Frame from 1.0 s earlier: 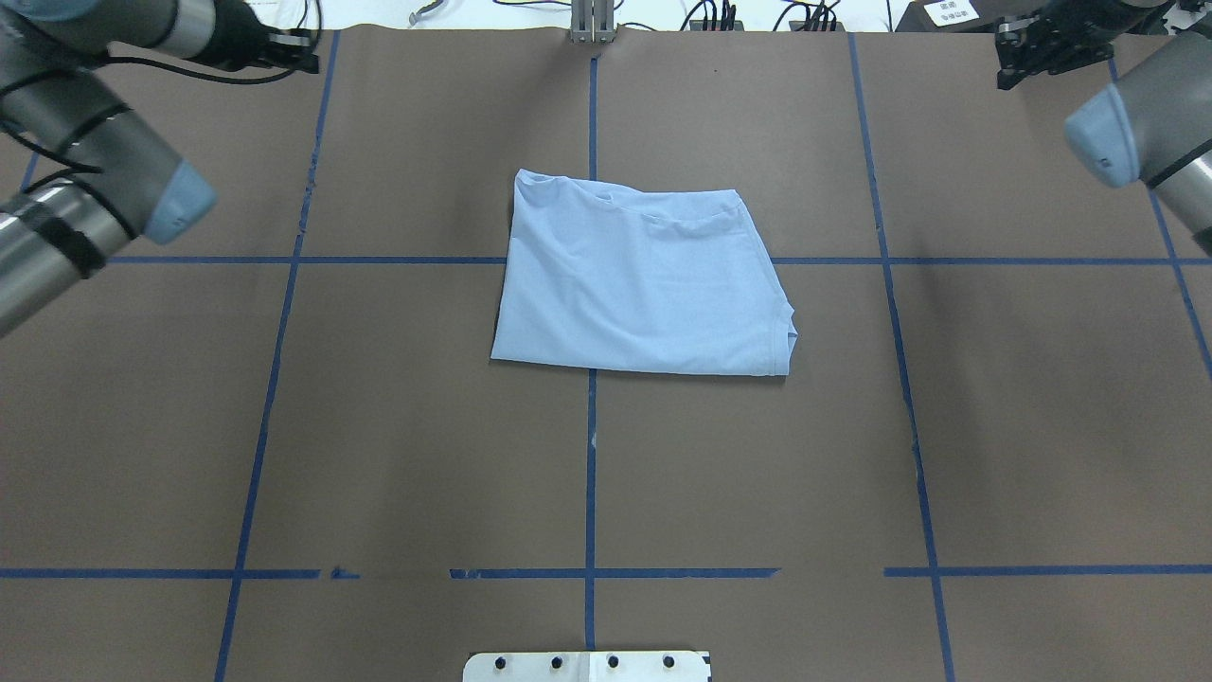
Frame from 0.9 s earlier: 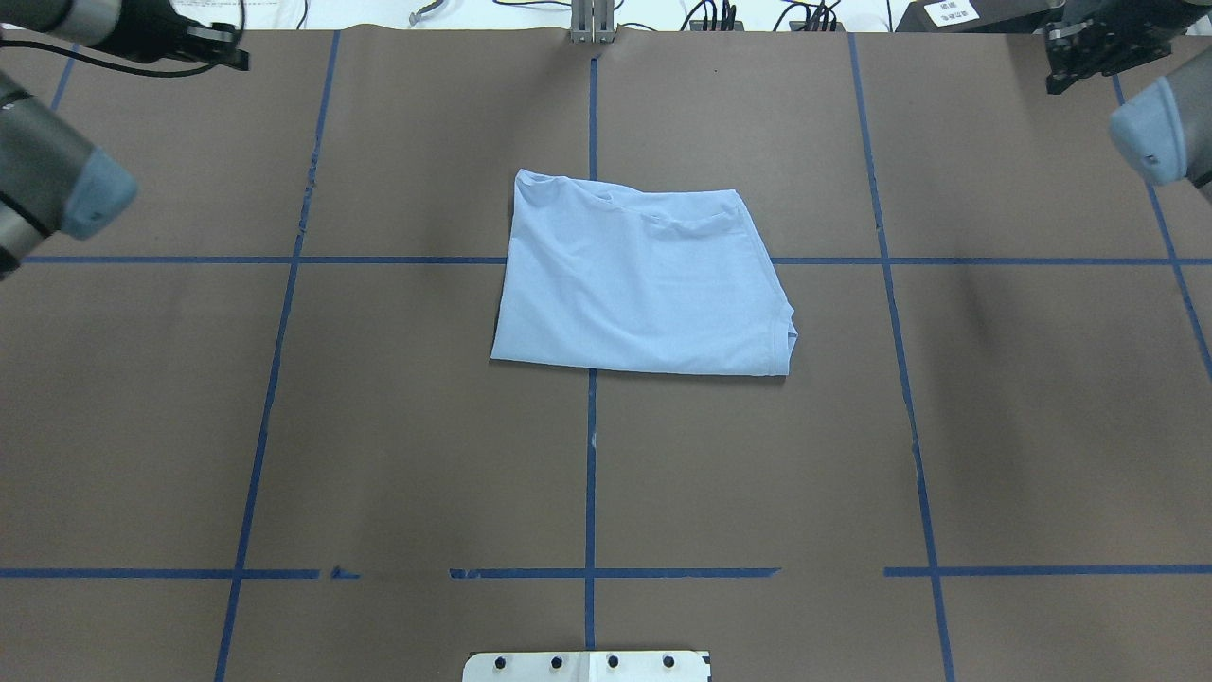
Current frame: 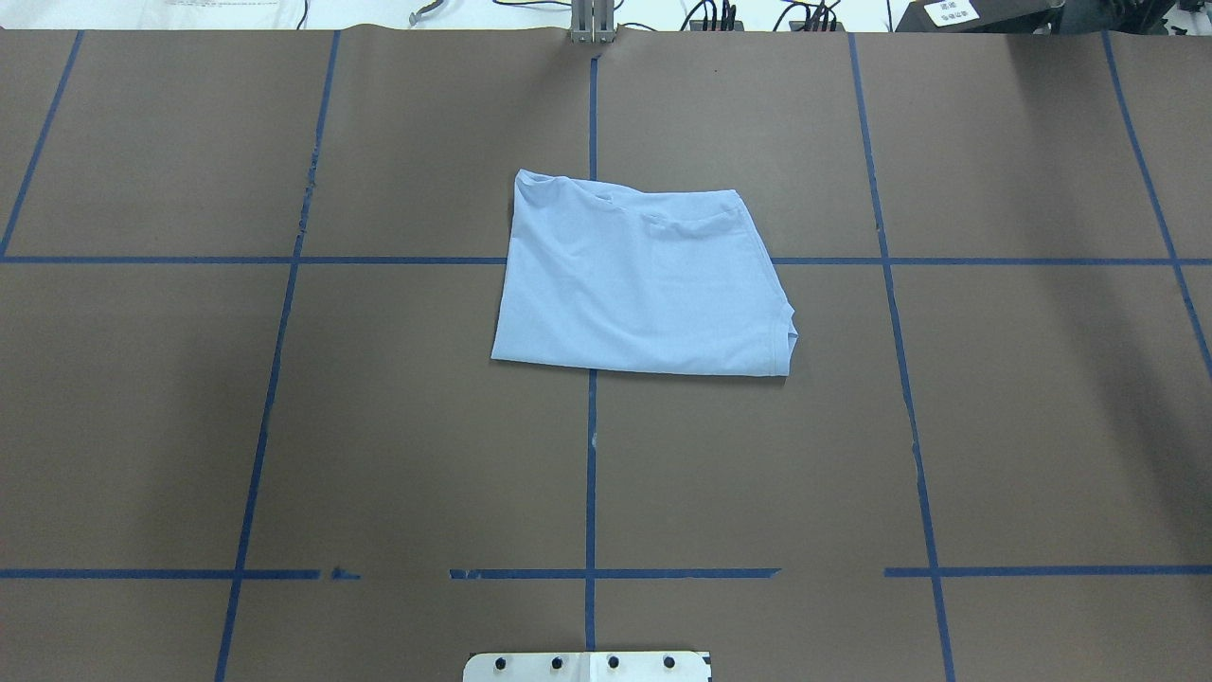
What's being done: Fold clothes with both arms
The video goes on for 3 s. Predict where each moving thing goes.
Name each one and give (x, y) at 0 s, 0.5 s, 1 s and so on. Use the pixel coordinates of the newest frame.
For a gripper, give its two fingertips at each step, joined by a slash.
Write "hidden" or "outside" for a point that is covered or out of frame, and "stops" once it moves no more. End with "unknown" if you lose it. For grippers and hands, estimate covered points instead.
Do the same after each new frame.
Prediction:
robot's right gripper: outside outside outside (1180, 248)/outside (1177, 253)/outside (1173, 251)/outside (1165, 252)/outside

